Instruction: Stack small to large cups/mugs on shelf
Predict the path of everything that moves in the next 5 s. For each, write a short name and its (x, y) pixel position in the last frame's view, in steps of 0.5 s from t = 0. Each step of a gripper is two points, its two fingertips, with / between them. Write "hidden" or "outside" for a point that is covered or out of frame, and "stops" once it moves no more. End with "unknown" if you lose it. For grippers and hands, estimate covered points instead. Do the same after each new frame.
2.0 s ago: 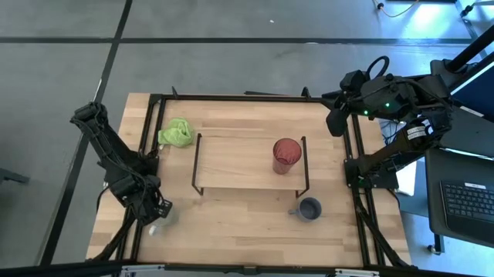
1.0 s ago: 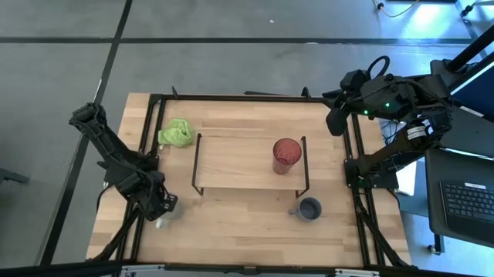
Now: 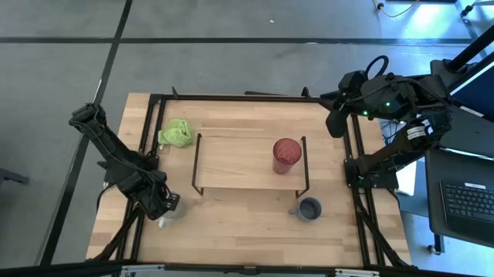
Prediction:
white mug: (171, 209) (171, 209) (170, 206) (179, 200) (205, 185) (229, 169) (244, 163) (254, 162) (250, 163) stops
robot's left gripper: (161, 202)/(162, 202) (162, 202)/(163, 203) (161, 201)/(162, 201) (161, 191)/(162, 192) (191, 174)/(192, 175) (218, 159)/(219, 160) (240, 157)/(241, 157) (240, 160)/(241, 159) (234, 160)/(235, 160) stops
robot's right gripper: (318, 101)/(320, 98) (318, 101)/(320, 98) (318, 101)/(320, 98) (317, 101)/(320, 98) (317, 101)/(320, 98) (317, 101)/(320, 98) (317, 101)/(319, 98) (317, 101)/(319, 98) (317, 101)/(319, 98) (311, 104)/(313, 100) (297, 127)/(298, 122)

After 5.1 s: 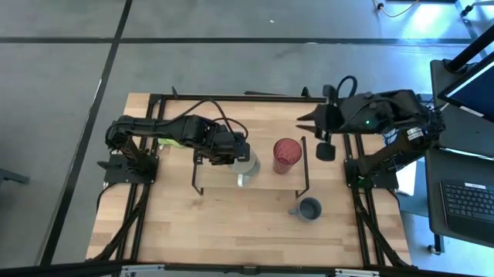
robot's left gripper: (231, 161)/(232, 161) (230, 161)/(231, 161) (229, 160)/(230, 160) (235, 162)/(236, 162) (234, 162)/(236, 162) (234, 159)/(235, 159) (234, 158)/(237, 158) (234, 157)/(238, 157) (234, 142)/(238, 142) (229, 141)/(232, 142) (228, 158)/(231, 160)
robot's right gripper: (297, 126)/(297, 121) (351, 112)/(350, 107) (400, 122)/(397, 117) (378, 134)/(376, 130) (368, 138)/(366, 134) (368, 138)/(366, 133) (368, 137)/(366, 133) (368, 137)/(366, 133) (365, 138)/(364, 134) (367, 137)/(365, 133) (368, 145)/(365, 141)

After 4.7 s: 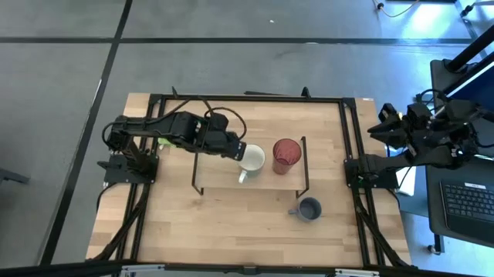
small gray mug: (308, 209) (308, 209) (308, 209) (308, 209) (308, 209) (308, 209) (308, 209) (308, 210) (309, 210) (311, 214) (320, 220)
robot's left gripper: (227, 143)/(230, 145) (223, 168)/(227, 170) (211, 197)/(213, 200) (203, 224)/(205, 226) (197, 229)/(199, 232) (196, 231)/(198, 234) (195, 228)/(197, 231) stops
robot's right gripper: (369, 135)/(367, 132) (358, 148)/(355, 145) (342, 178)/(341, 176) (335, 188)/(336, 186) (319, 208)/(320, 207) (315, 207)/(317, 206) (321, 203)/(325, 200) (317, 205)/(321, 201) (314, 208)/(319, 205) (318, 209)/(319, 208) (329, 216)/(329, 216)

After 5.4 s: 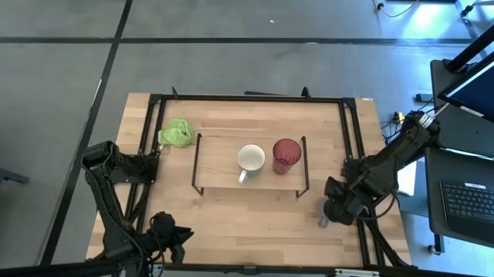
small gray mug: (331, 211) (340, 222) (339, 225) (336, 223) (335, 222) (335, 222) (334, 223) (333, 223) (330, 223) stops
robot's right gripper: (334, 200)/(335, 199) (341, 210)/(341, 208) (340, 214)/(340, 212) (339, 216)/(338, 210) (348, 197)/(352, 192) (348, 216)/(353, 213) (350, 222)/(356, 219) (344, 223)/(350, 220) (338, 220)/(344, 217) (338, 224)/(344, 221) (340, 221)/(342, 221)

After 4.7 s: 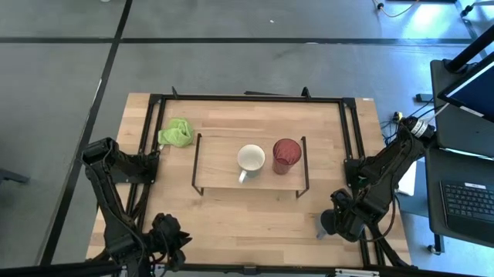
small gray mug: (328, 223) (321, 229) (291, 241) (264, 237) (238, 233) (214, 238) stops
robot's left gripper: (189, 235)/(191, 239) (190, 232)/(191, 236) (190, 223)/(192, 227) (190, 221)/(192, 225) (192, 218)/(194, 221) (187, 230)/(188, 233) (190, 242)/(192, 244) (202, 242)/(204, 244) (200, 242)/(202, 245) (197, 235)/(200, 239) (204, 237)/(206, 241)
robot's right gripper: (338, 223)/(344, 221) (339, 220)/(339, 220) (304, 234)/(304, 234) (272, 224)/(272, 224) (260, 225)/(261, 223) (262, 225)/(264, 223) (263, 225)/(267, 221) (263, 226)/(269, 220) (266, 226)/(271, 220) stops

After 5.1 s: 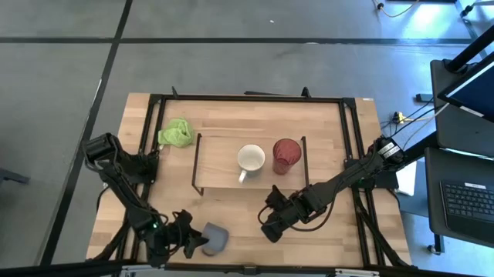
small gray mug: (215, 239) (217, 235) (205, 199) (207, 174) (214, 163) (215, 166) (218, 165) (218, 168) (217, 170) (217, 170) hidden
robot's left gripper: (206, 236)/(208, 241) (214, 239)/(214, 240) (204, 204)/(204, 204) (215, 173)/(215, 173) (219, 156)/(219, 156) (221, 162)/(221, 162) (225, 159)/(225, 159) (226, 165)/(226, 165) (226, 165)/(229, 165) (227, 156)/(231, 156) (227, 177)/(230, 179)
robot's right gripper: (270, 225)/(276, 219) (274, 224)/(280, 218) (303, 216)/(310, 210) (315, 218)/(323, 214) (319, 216)/(327, 211) (333, 217)/(340, 211) (335, 217)/(342, 211) (335, 216)/(343, 210) (335, 217)/(343, 211) (335, 217)/(343, 211) (332, 221)/(338, 214)

